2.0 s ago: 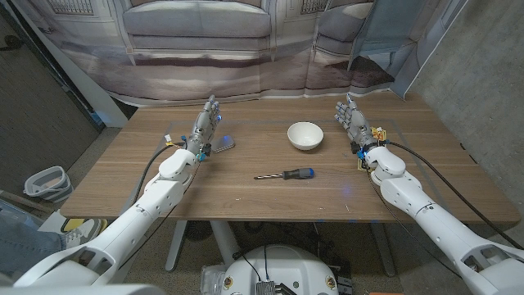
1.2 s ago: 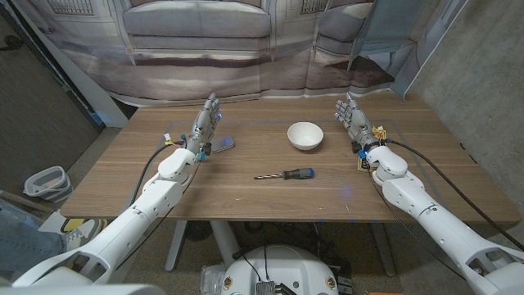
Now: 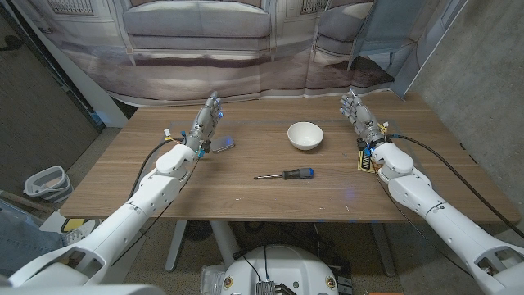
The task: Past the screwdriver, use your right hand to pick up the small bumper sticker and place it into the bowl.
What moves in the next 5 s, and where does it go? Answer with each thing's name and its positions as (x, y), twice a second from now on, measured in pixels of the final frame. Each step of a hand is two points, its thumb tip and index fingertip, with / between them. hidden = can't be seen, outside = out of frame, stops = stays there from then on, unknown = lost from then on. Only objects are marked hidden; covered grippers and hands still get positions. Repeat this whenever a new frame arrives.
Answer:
right robot hand: (352, 89)/(343, 97) (356, 89)/(347, 95) (359, 88)/(350, 95) (363, 89)/(354, 96) (367, 91)/(359, 97) (371, 92)/(363, 98) (374, 93)/(367, 98) (376, 96)/(369, 100) (374, 97)/(369, 101) (372, 98)/(369, 102) (373, 100)/(374, 102)

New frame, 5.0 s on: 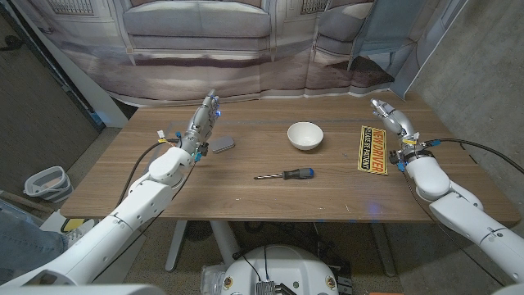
right robot hand: (373, 100)/(374, 102) (373, 103)/(375, 102) (371, 106)/(375, 103) (370, 109)/(376, 104) (368, 113)/(375, 107) (365, 117)/(375, 108) (362, 121)/(372, 108) (361, 125)/(369, 110) (360, 131)/(368, 113) (361, 136)/(368, 115) (361, 141)/(368, 119)

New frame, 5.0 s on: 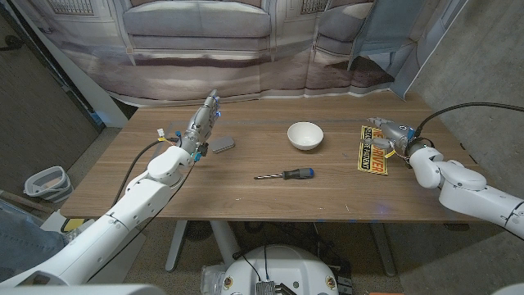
right robot hand: (361, 141)/(368, 119) (362, 145)/(368, 122) (362, 148)/(368, 126) (363, 152)/(369, 129) (364, 153)/(370, 133) (364, 153)/(371, 135) (364, 152)/(372, 137) (366, 151)/(373, 138) (368, 150)/(374, 138) (370, 149)/(374, 136) (371, 147)/(375, 135)

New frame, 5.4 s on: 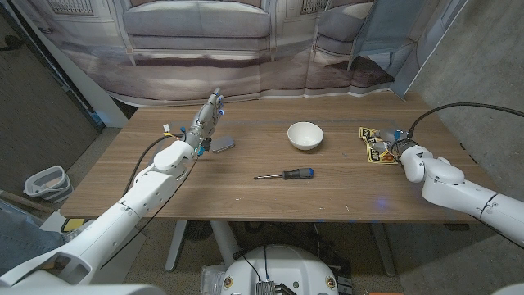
yellow bumper sticker: (379, 144) (380, 142) (379, 140) (378, 136) (376, 131) (374, 127) (372, 122) (370, 117) (366, 113) (363, 108) (359, 105)
right robot hand: (373, 146)/(375, 134) (373, 143)/(376, 131) (373, 139)/(375, 129) (373, 135)/(373, 125) (373, 131)/(371, 122) (372, 127)/(370, 118) (372, 122)/(369, 114) (371, 117)/(367, 110) (369, 113)/(364, 106) (366, 109)/(361, 102) (362, 107)/(357, 99)

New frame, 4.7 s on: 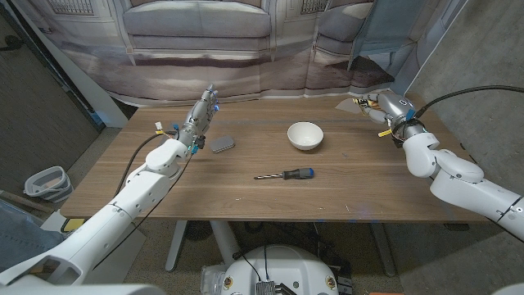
yellow bumper sticker: (361, 107) (357, 104) (353, 102) (347, 101) (341, 100) (336, 100) (331, 101) (327, 102) (322, 103) (318, 104) (313, 105)
right robot hand: (364, 108)/(359, 100) (361, 107)/(355, 98) (357, 105)/(351, 96) (352, 103)/(345, 94) (346, 103)/(339, 93) (342, 104)/(334, 93) (337, 104)/(329, 94) (333, 105)/(325, 95) (329, 107)/(320, 97) (324, 108)/(316, 98) (320, 109)/(311, 99)

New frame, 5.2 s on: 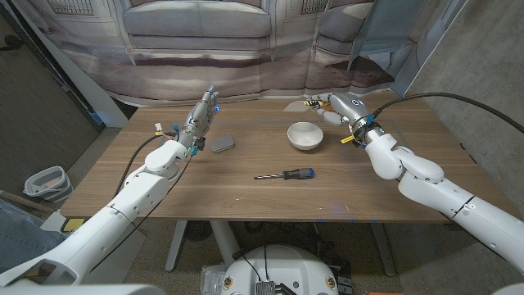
yellow bumper sticker: (311, 106) (308, 108) (304, 112) (300, 116) (300, 117) (299, 119) (300, 122) (302, 125) (304, 136) (290, 142) (273, 147)
right robot hand: (318, 110)/(309, 99) (313, 111)/(305, 102) (307, 116)/(300, 105) (305, 118)/(298, 105) (304, 118)/(299, 104) (303, 119)/(301, 104) (303, 120)/(302, 104) (304, 122)/(303, 107) stops

